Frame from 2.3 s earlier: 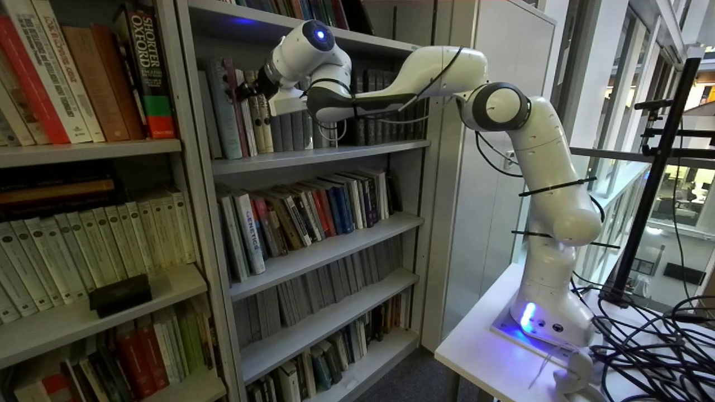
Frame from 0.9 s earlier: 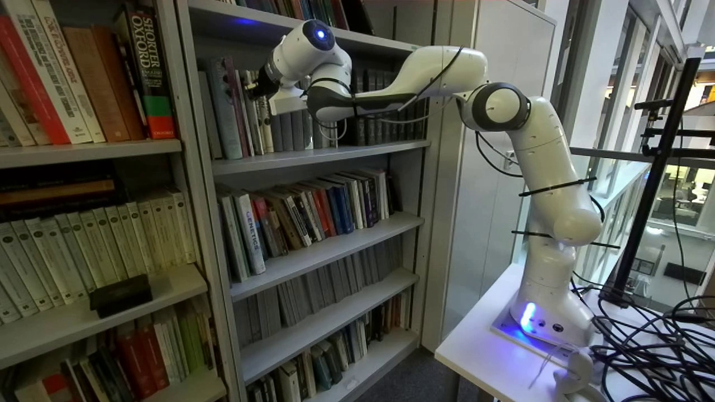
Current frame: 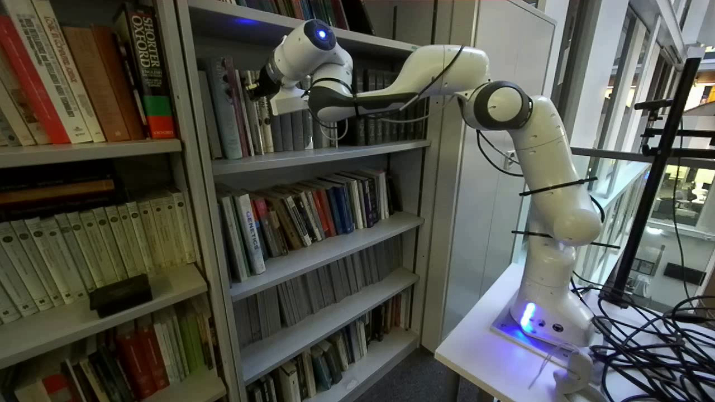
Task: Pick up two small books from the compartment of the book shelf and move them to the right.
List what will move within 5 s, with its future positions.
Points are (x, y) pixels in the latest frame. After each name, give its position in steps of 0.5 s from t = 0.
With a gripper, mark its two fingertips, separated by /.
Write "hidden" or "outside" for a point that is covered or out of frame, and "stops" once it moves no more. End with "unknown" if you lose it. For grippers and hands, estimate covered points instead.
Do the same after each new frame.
gripper: (254, 96)/(252, 97) (256, 96)/(254, 97) (260, 96)/(258, 97) (267, 96)/(258, 98) (275, 95)/(253, 99) (276, 93)/(250, 97) (274, 90)/(249, 94) (272, 87)/(247, 92) (265, 89)/(252, 91) (258, 90)/(258, 90) (258, 91)/(258, 91)

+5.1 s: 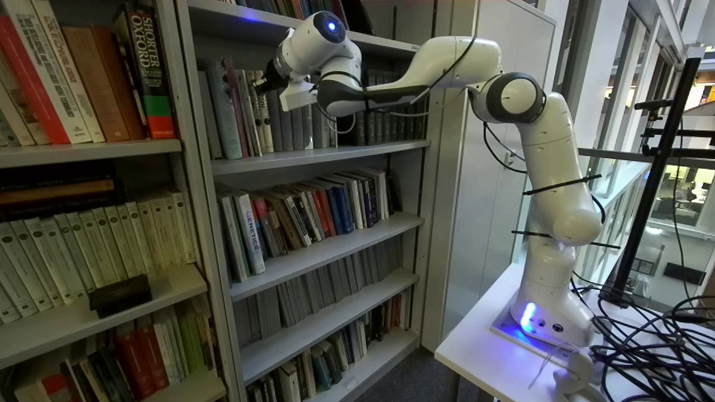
small white book: (248, 113) (248, 113) (248, 113) (248, 113) (248, 113) (249, 113) (251, 113) (254, 113) (263, 113) (279, 112) (305, 110)
thin pale book: (252, 113) (252, 113) (252, 113) (252, 113) (252, 113) (254, 113) (255, 113) (259, 113) (268, 113) (283, 112) (309, 110)
gripper: (259, 92)/(259, 92) (264, 90)/(253, 93) (267, 87)/(244, 93) (265, 83)/(241, 90) (264, 82)/(243, 88) (257, 85)/(250, 87) (254, 86)/(252, 86) (256, 87)/(254, 87) (275, 85)/(273, 86) (293, 87)/(291, 87) (317, 87)/(315, 87)

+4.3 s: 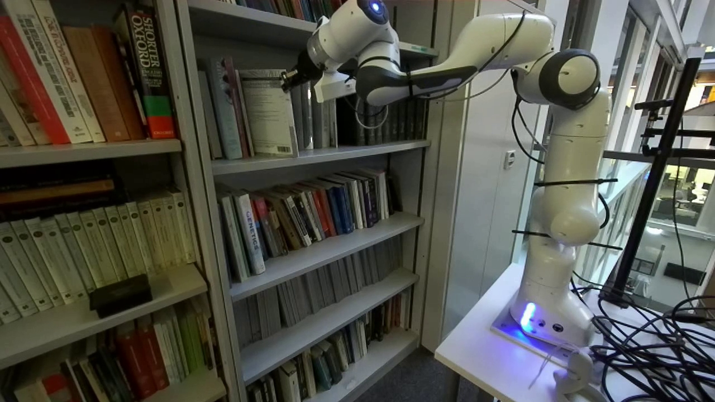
small white book: (270, 113) (297, 111) (323, 108) (350, 105) (353, 108) (347, 109) (333, 111) (321, 112) (314, 113) (313, 111) (314, 104)
thin pale book: (275, 113) (300, 111) (327, 108) (354, 105) (356, 108) (350, 109) (337, 111) (324, 112) (318, 113) (316, 111) (318, 104)
gripper: (286, 87)/(284, 88) (309, 87)/(306, 88) (335, 87)/(333, 87) (357, 83)/(355, 84) (355, 87)/(353, 88) (347, 84)/(345, 85) (334, 81)/(332, 82) (312, 80)/(310, 81) (306, 89)/(304, 89) (318, 88)/(315, 88) (317, 66)/(315, 66)

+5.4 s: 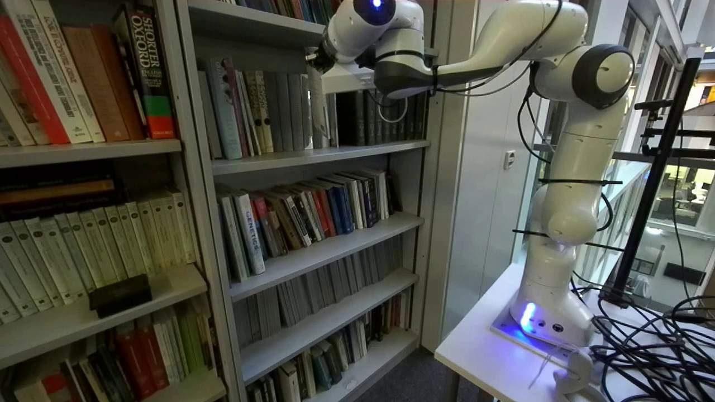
small white book: (318, 100) (321, 105) (322, 112) (320, 112) (324, 112) (347, 106) stops
thin pale book: (322, 100) (324, 105) (326, 112) (323, 112) (328, 112) (350, 106) stops
gripper: (320, 65)/(318, 65) (324, 75)/(321, 75) (326, 82)/(323, 82) (323, 83)/(321, 84) (328, 85)/(326, 85) (356, 72)/(354, 73) (363, 70)/(360, 70) (354, 71)/(352, 72) (357, 80)/(354, 80) (354, 82)/(352, 82) (351, 75)/(349, 76)

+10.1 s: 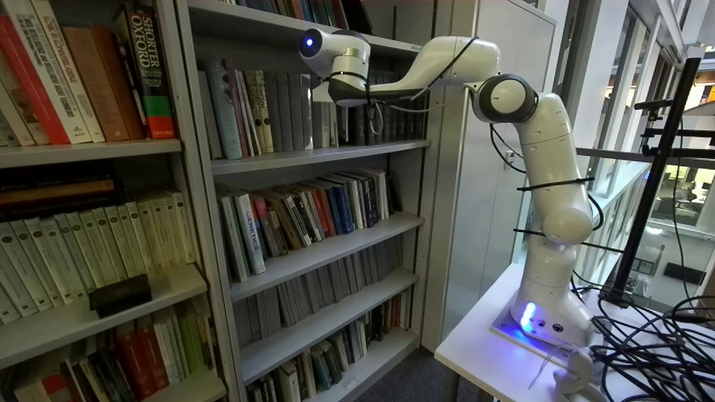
gripper: (349, 84)/(347, 84) (346, 86)/(344, 86) (345, 91)/(343, 91) (346, 91)/(344, 91) (352, 87)/(338, 88) (357, 80)/(335, 80) (352, 69)/(328, 68) (354, 74)/(329, 75) (352, 96)/(325, 97) (361, 115)/(334, 121) (360, 116)/(333, 122)

